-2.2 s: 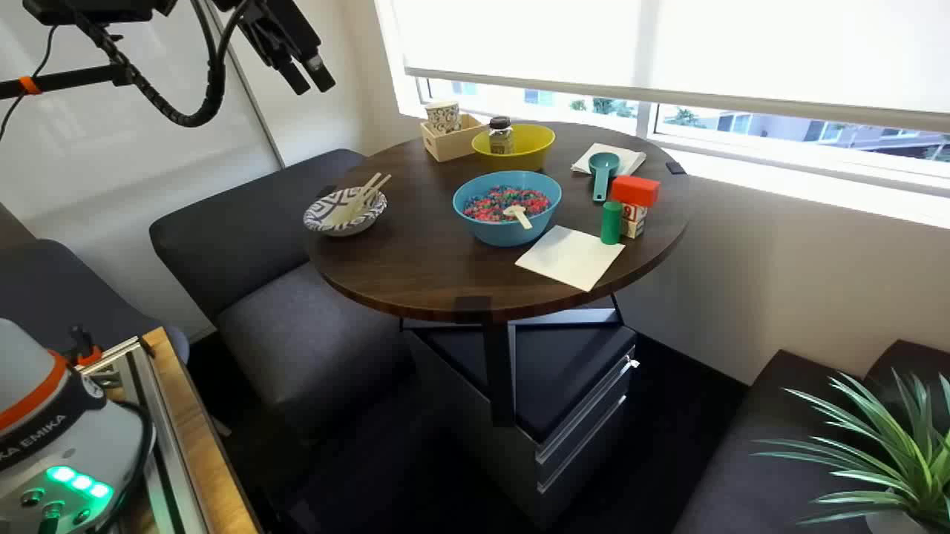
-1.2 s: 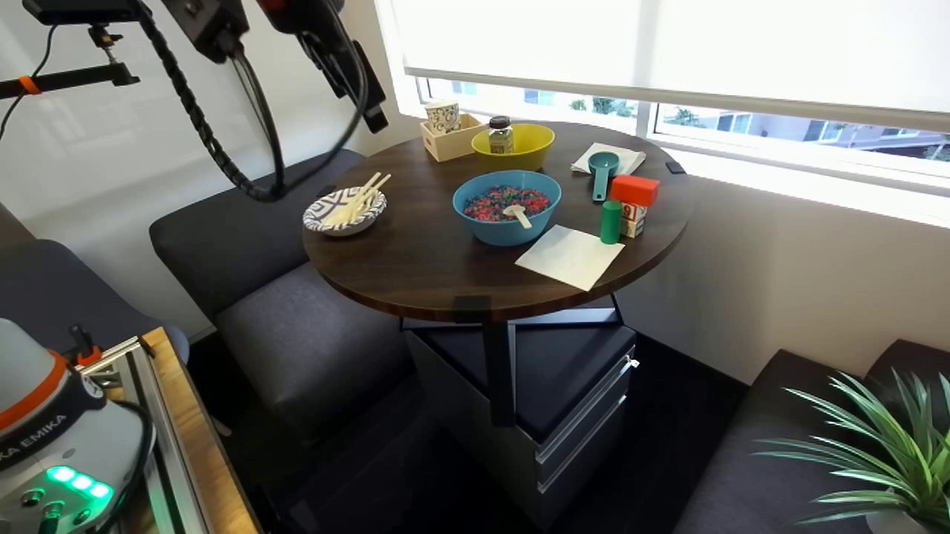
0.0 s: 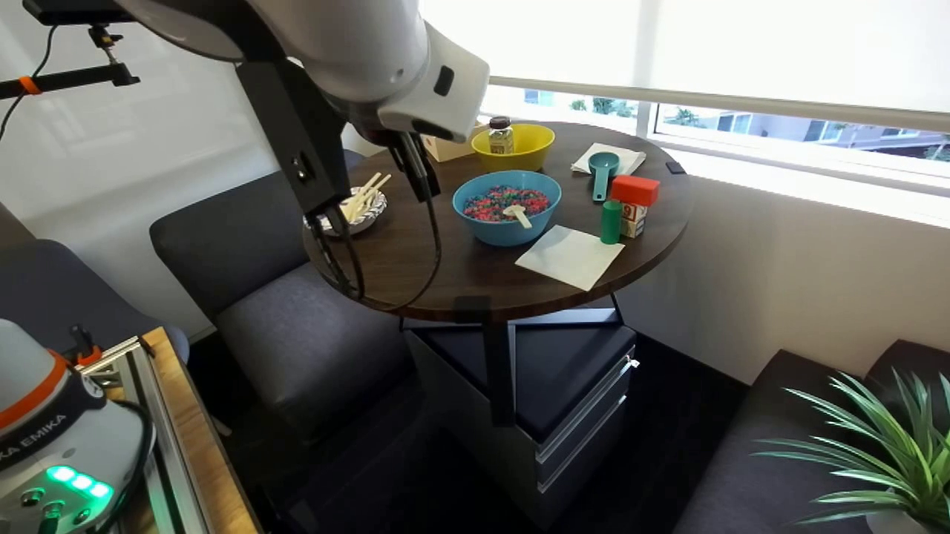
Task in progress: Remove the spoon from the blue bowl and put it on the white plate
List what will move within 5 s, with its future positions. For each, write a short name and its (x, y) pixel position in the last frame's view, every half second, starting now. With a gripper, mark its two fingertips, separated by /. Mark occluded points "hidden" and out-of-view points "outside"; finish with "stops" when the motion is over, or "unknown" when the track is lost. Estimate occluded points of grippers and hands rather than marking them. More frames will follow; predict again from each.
gripper: (419, 189)/(390, 129) (448, 218)/(426, 152) (503, 250)/(492, 185) (531, 228)/(529, 185) (532, 236)/(532, 192) (548, 237)/(549, 183) (557, 202)/(557, 146) (561, 231)/(563, 175) (551, 249)/(550, 189) (540, 242)/(533, 188) (543, 238)/(538, 198)

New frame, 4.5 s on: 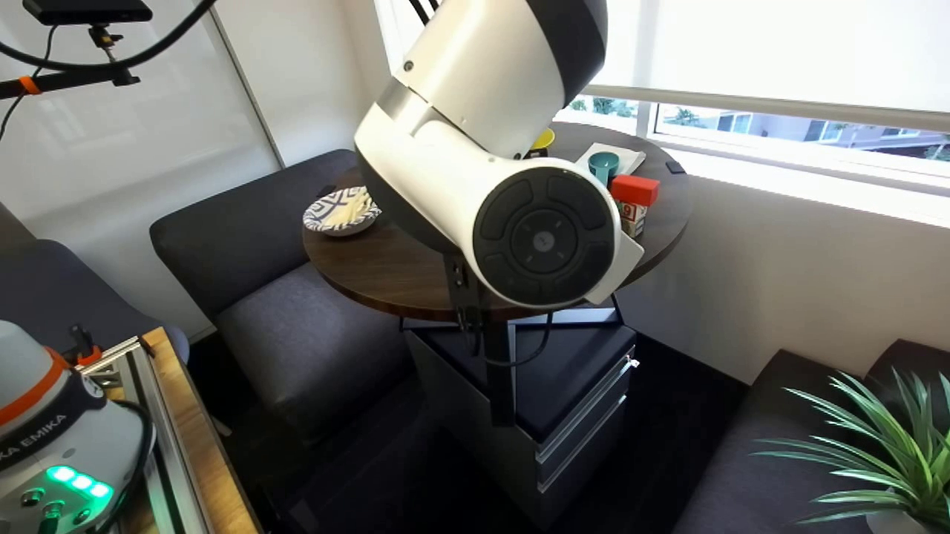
cream plastic spoon: hidden hidden hidden hidden hidden (514, 145) (440, 139) (336, 130) (322, 129) (332, 151) (341, 173)
gripper: (540, 242)/(534, 188) (543, 237)/(538, 199) (540, 226)/(539, 221) (544, 198)/(543, 195) (512, 130)/(511, 127) (515, 122)/(513, 120) (454, 114)/(452, 113) (340, 103)/(338, 101) (334, 103)/(332, 101) (396, 157)/(394, 155) (373, 172)/(372, 170)

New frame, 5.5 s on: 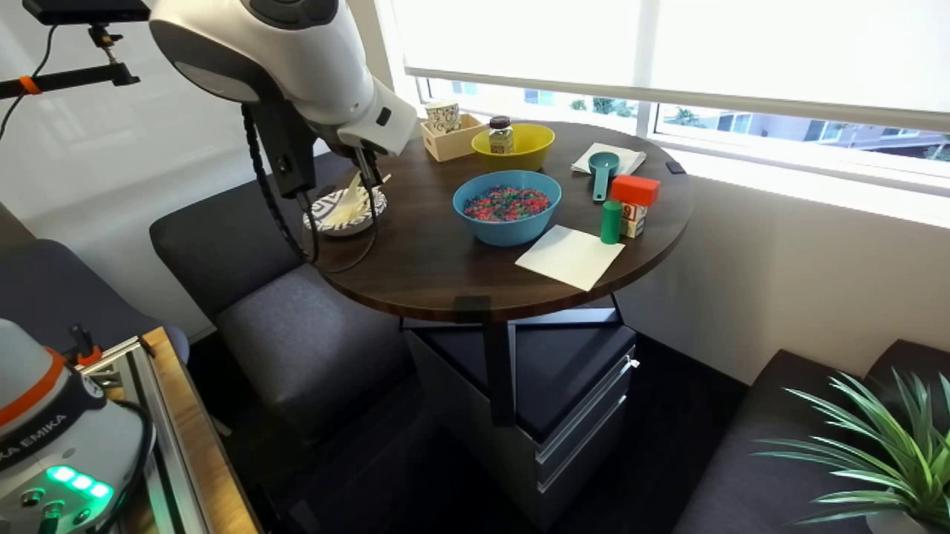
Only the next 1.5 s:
gripper: (369, 175)/(368, 173) (361, 187)/(356, 173) (399, 205)/(383, 171) (410, 211)/(392, 175)

